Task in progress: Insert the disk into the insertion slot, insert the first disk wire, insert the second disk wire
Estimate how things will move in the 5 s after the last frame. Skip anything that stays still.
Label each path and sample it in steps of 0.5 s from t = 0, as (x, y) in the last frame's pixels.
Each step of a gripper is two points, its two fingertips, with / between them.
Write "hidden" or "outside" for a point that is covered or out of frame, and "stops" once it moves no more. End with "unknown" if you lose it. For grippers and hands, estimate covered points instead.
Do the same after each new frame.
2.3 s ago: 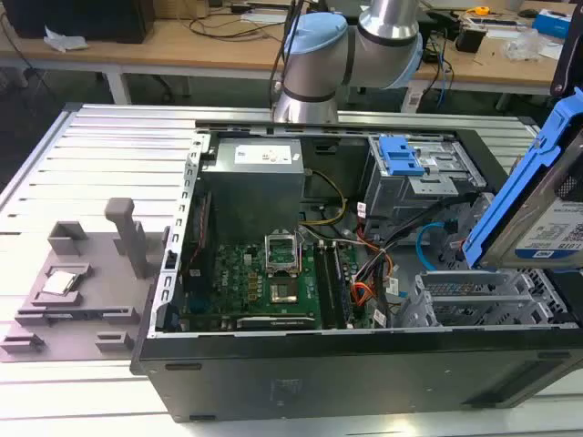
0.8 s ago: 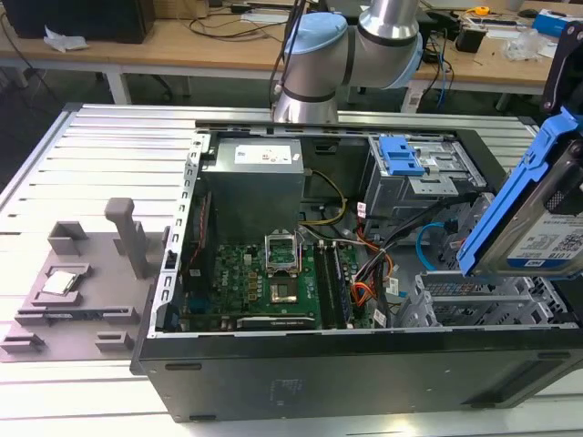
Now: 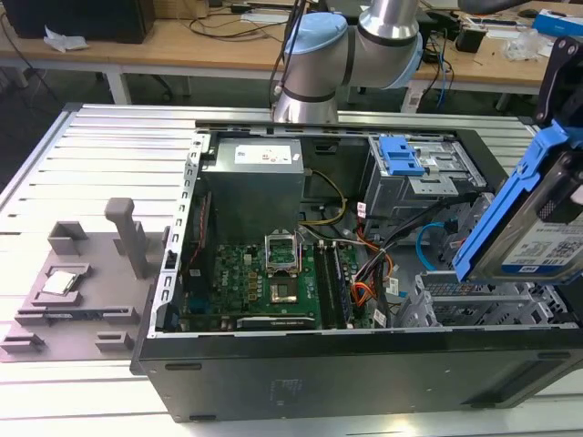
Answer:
hard disk in blue caddy: (558, 212) (556, 215) (554, 217) (549, 221) (541, 220) (537, 221) (535, 224) (532, 227) (529, 230) (527, 233) (523, 234)
gripper: (540, 182)/(558, 204) (538, 184)/(556, 206) (537, 186)/(554, 208) (533, 190)/(550, 212) (523, 189)/(539, 211) (519, 192)/(535, 214) (517, 195)/(533, 216) (516, 197)/(531, 219) (513, 202)/(528, 223) (511, 204)/(526, 226) (508, 208)/(523, 229)

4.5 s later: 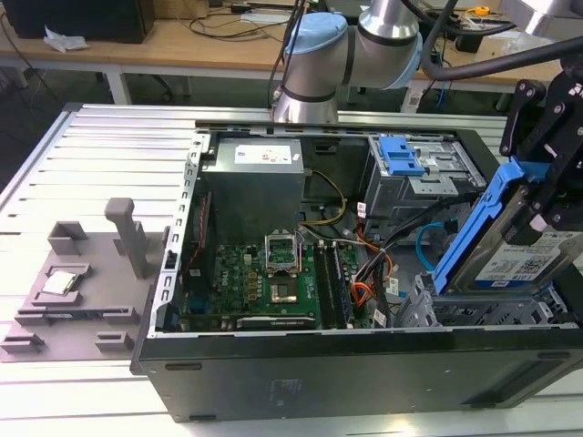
hard disk in blue caddy: (527, 233) (523, 234) (520, 234) (517, 235) (514, 236) (509, 241) (504, 248) (498, 255) (492, 262) (486, 269) (463, 300)
gripper: (511, 204)/(526, 226) (508, 208)/(523, 229) (504, 204)/(518, 225) (501, 204)/(515, 224) (497, 208)/(511, 229) (493, 213)/(507, 234) (489, 219)/(503, 240) (484, 227)/(497, 247) (479, 234)/(492, 254) stops

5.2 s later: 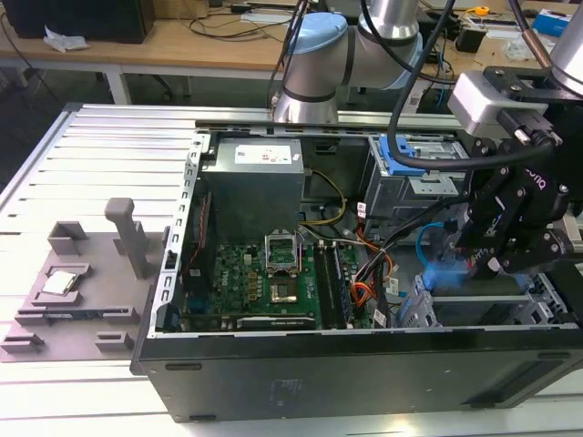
gripper: (476, 236)/(490, 259) (476, 235)/(491, 260) (479, 242)/(486, 254) (483, 247)/(483, 248) (483, 248)/(483, 248) (495, 247)/(495, 247) (504, 247)/(504, 247) (503, 250)/(503, 250) stops

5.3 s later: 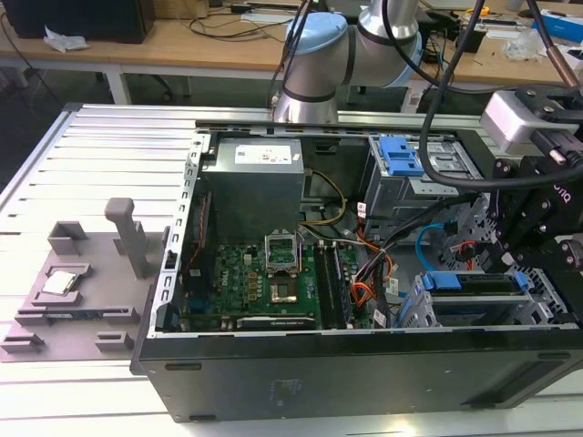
gripper: (500, 254)/(501, 254) (497, 249)/(503, 259) (501, 236)/(513, 255) (495, 225)/(507, 243) (489, 215)/(500, 232) (488, 219)/(498, 236) (484, 223)/(494, 240) (484, 223)/(494, 241) (487, 230)/(490, 235) stops

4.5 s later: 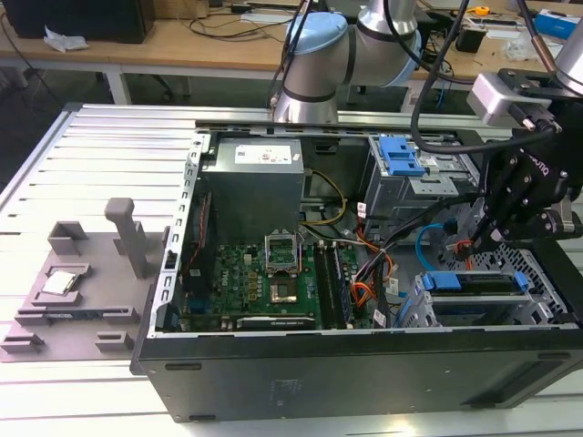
red and orange wire with black connector: (465, 250) (467, 253) (470, 255) (472, 257) stops
gripper: (487, 230)/(490, 235) (489, 230)/(492, 235) (497, 239)/(500, 244) (502, 247)/(506, 253) (505, 254)/(509, 260) (503, 257)/(507, 262) (502, 258)/(506, 264) (500, 256)/(503, 261) stops

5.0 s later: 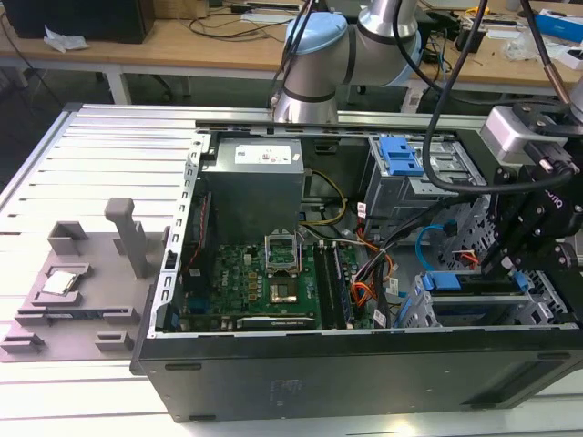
gripper: (497, 253)/(500, 259) (498, 255)/(501, 260) (499, 257)/(502, 262) (501, 258)/(504, 264) (500, 260)/(503, 265) (498, 259)/(503, 267) (505, 248)/(512, 258) (524, 229)/(524, 230) (527, 225)/(527, 226) stops

